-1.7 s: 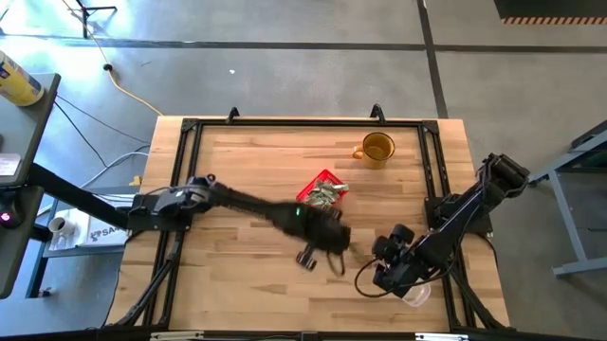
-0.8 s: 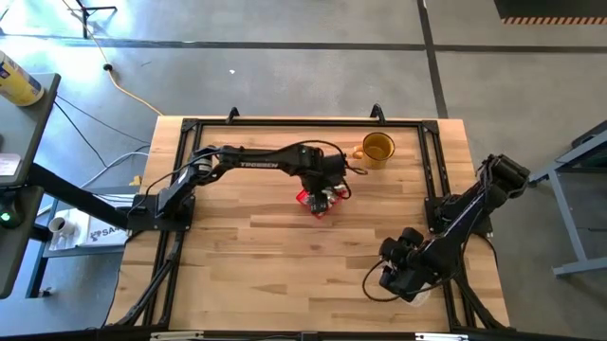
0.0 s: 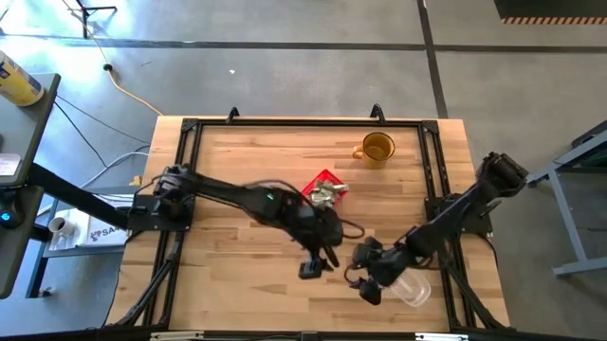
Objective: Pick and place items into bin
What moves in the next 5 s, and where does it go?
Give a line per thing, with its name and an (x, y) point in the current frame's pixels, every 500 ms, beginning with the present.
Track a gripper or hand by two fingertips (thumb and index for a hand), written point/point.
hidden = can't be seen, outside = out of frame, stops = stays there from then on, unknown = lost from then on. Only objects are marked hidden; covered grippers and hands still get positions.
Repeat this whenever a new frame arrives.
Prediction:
robot's left gripper: (336, 240)/(334, 266) (336, 261)/(334, 283) (310, 236)/(303, 257) (309, 217)/(304, 236) (309, 192)/(305, 209) (294, 178)/(294, 195) (292, 181)/(293, 197) (274, 174)/(277, 190) (254, 161)/(254, 177) (246, 173)/(244, 189) (236, 188)/(237, 203)
robot's right gripper: (350, 286)/(352, 270) (368, 281)/(363, 267) (401, 239)/(390, 226) (393, 241)/(381, 226) (384, 224)/(371, 212) (383, 211)/(374, 198) (387, 209)/(380, 196) (387, 210)/(380, 197) (404, 203)/(395, 190) (395, 208)/(386, 195) (385, 206)/(380, 194)

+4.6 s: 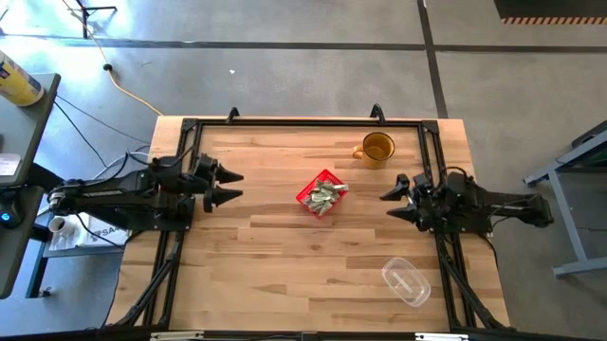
robot's left gripper: (245, 177)/(244, 192) (236, 189)/(237, 204) (237, 193)/(237, 209) (237, 194)/(237, 209) (239, 190)/(237, 206) (240, 182)/(234, 199) stops
robot's right gripper: (389, 212)/(382, 199) (385, 206)/(380, 194) (385, 206)/(380, 194) (385, 206)/(380, 194) (386, 205)/(381, 192) (394, 199)/(387, 186) stops

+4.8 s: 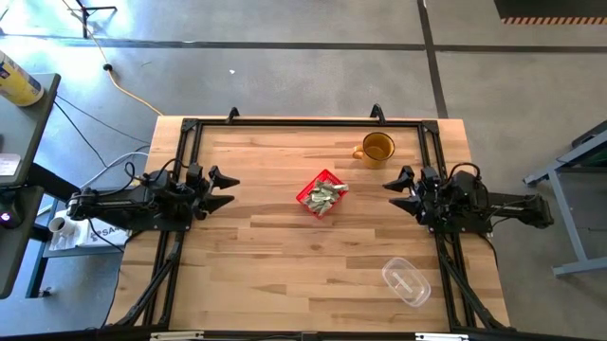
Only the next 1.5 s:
human hand: outside (0, 230)/(4, 215) (0, 218)/(6, 202) (0, 208)/(8, 192)

